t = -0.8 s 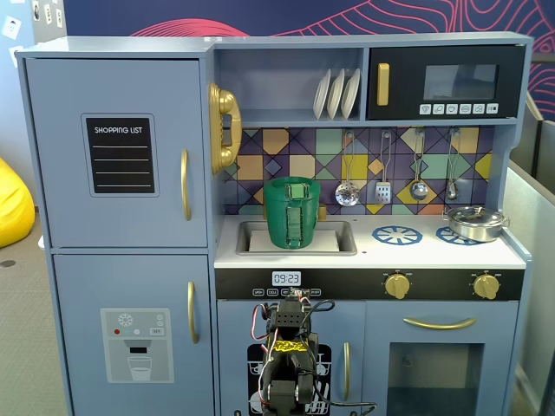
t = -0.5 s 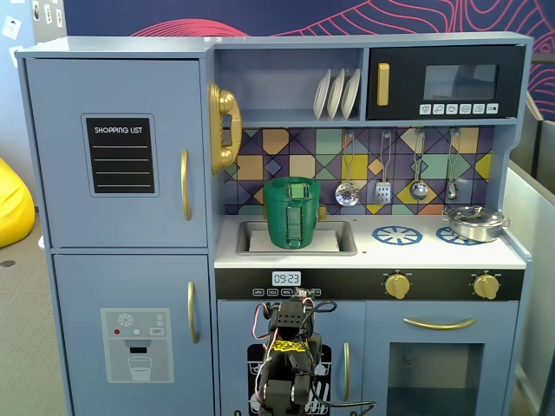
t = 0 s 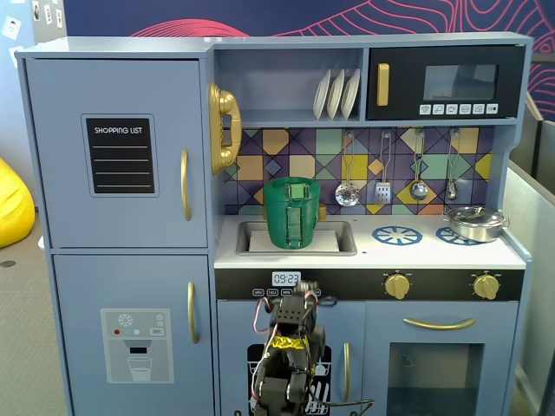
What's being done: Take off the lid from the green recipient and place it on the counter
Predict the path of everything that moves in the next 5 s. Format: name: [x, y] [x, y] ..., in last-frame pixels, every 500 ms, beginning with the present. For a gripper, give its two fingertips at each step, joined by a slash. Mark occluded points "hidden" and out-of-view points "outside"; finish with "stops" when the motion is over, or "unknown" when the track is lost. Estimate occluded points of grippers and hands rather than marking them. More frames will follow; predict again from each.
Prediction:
green lid: [291, 188] [291, 188] [291, 188] [291, 188] [291, 188] [291, 188] [294, 186] [321, 179] [396, 194] [396, 228] [392, 236]
robot gripper: [297, 316]/[317, 322] [287, 231]/[311, 231] [285, 213]/[311, 213] [283, 197]/[311, 197] [285, 191]/[310, 191] [288, 191]/[307, 190] [290, 189]/[305, 188] [310, 185]/[325, 184] [378, 198]/[392, 200] [379, 230]/[393, 232] [375, 226]/[392, 229]

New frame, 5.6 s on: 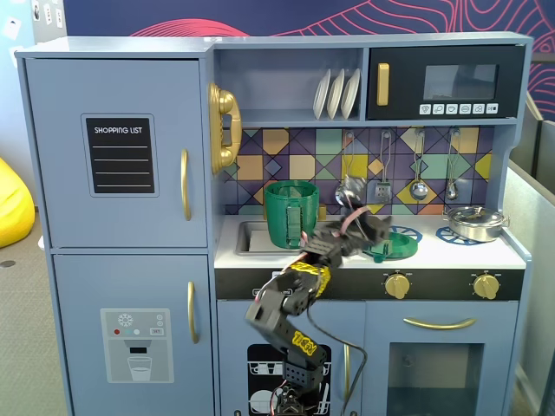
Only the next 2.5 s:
robot gripper: [369, 221]/[390, 225] [292, 274]/[314, 277] [292, 315]/[302, 316] [291, 327]/[300, 328] [290, 334]/[299, 335] [290, 334]/[299, 335]

